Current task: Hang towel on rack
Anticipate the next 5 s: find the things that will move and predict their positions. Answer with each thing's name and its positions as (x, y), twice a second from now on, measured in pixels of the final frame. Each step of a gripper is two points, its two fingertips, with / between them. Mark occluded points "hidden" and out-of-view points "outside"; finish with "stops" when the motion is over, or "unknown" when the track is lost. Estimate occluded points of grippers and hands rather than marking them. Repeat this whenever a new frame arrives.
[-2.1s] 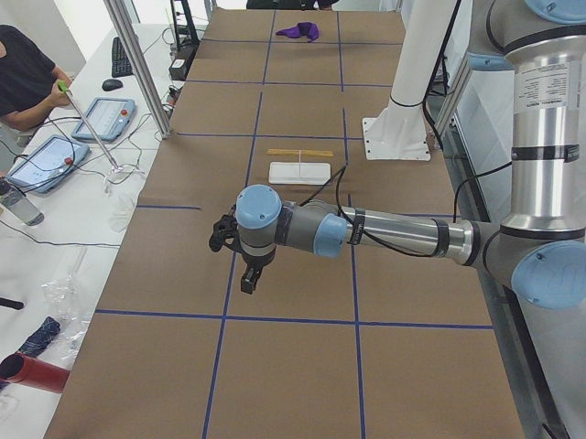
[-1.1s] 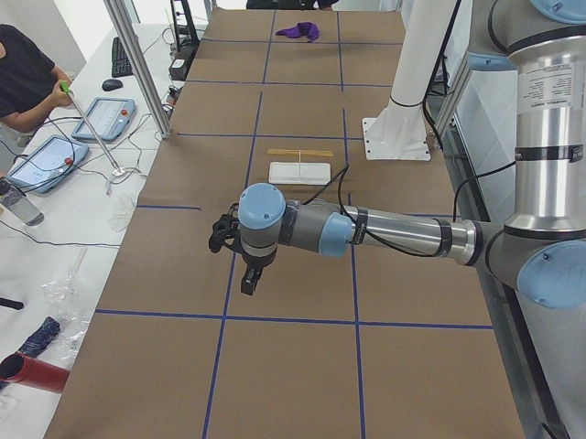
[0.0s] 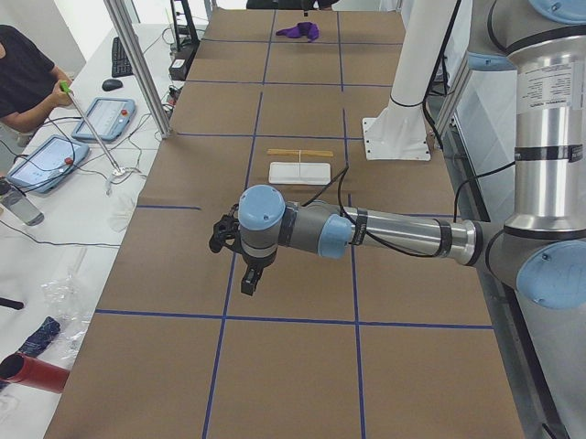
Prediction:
purple towel: (299, 31) (297, 32) (295, 34) (294, 38) (293, 54) (291, 70) (295, 78) (301, 84) (306, 89) stops
robot's left gripper: (252, 288)/(265, 258) (251, 287)/(264, 257) (250, 286)/(264, 257) (250, 285)/(264, 255) (254, 279)/(267, 249) (251, 266)/(262, 236) (262, 215)/(266, 186) (274, 151)/(267, 126) (288, 120)/(275, 100) (297, 114)/(285, 97) (296, 109)/(289, 98)
robot's right gripper: (307, 19)/(305, 11) (306, 30)/(305, 23) (304, 32)/(304, 30) (294, 29)/(294, 29) (292, 34)/(292, 34) (288, 57)/(288, 57) (295, 76)/(295, 76) (299, 82)/(299, 82) stops

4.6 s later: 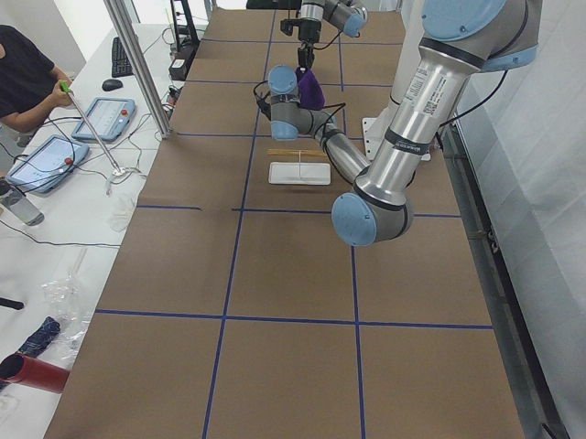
purple towel: (309, 90) (310, 90) (308, 99) (305, 115) (301, 131) (300, 147) (299, 160) hidden hidden hidden (301, 163)
robot's left gripper: (298, 114)/(286, 97) (295, 107)/(290, 100) (293, 102)/(293, 102) (290, 103)/(290, 103) (291, 109)/(291, 108) (298, 140)/(298, 139) (296, 161)/(296, 161) (293, 169)/(290, 165) (295, 180)/(283, 158) (284, 201)/(278, 176) (269, 251)/(273, 224)
robot's right gripper: (303, 83)/(303, 83) (303, 82)/(303, 82) (304, 81)/(305, 81) (301, 68)/(306, 70) (297, 61)/(303, 63) (295, 62)/(301, 63) (293, 62)/(300, 63) (292, 61)/(299, 62) (289, 58)/(296, 59) (284, 49)/(289, 46) (281, 26)/(282, 21)

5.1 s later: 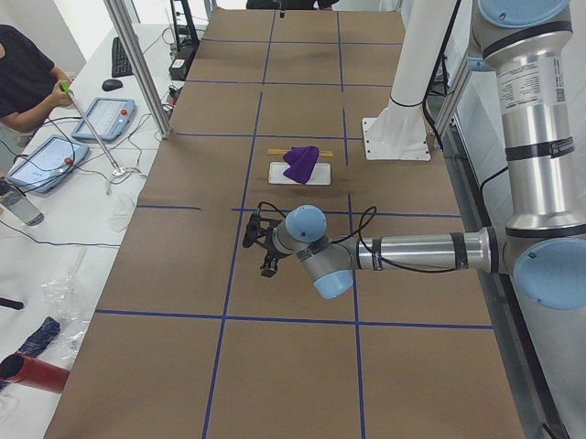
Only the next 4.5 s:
robot's left gripper: (264, 267)/(271, 239) (270, 291)/(282, 262) (279, 295)/(289, 265) (278, 308)/(287, 277) (280, 302)/(289, 271) (282, 306)/(291, 275) (284, 311)/(292, 279) (273, 302)/(284, 271) stops
robot's right gripper: (283, 20)/(283, 14) (295, 7)/outside (299, 4)/outside (300, 6)/outside (304, 7)/outside (306, 9)/(303, 2) (303, 9)/(300, 2) stops

